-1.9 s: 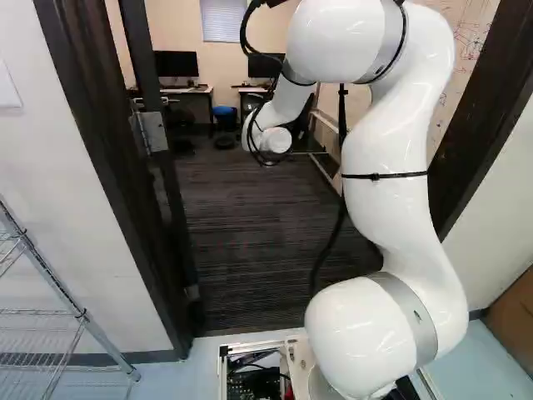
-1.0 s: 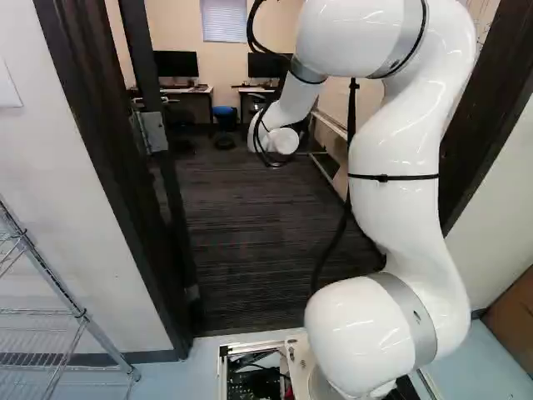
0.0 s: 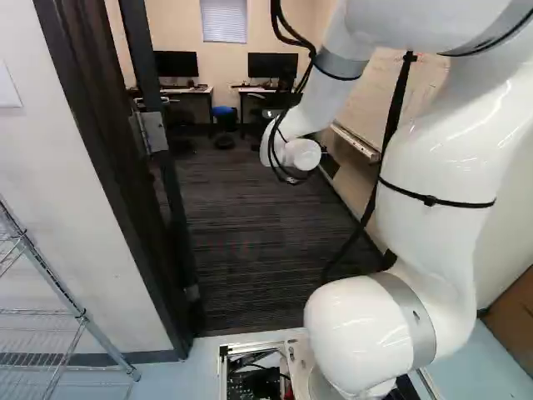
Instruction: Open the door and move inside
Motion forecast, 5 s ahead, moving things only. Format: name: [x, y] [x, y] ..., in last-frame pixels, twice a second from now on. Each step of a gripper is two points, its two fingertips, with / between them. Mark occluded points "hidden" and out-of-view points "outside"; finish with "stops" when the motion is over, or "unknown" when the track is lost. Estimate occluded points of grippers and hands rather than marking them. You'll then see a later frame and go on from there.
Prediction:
robot's right gripper: [258, 145]/[288, 144] [265, 156]/[298, 155] [271, 168]/[305, 167] [275, 177]/[310, 176] stops

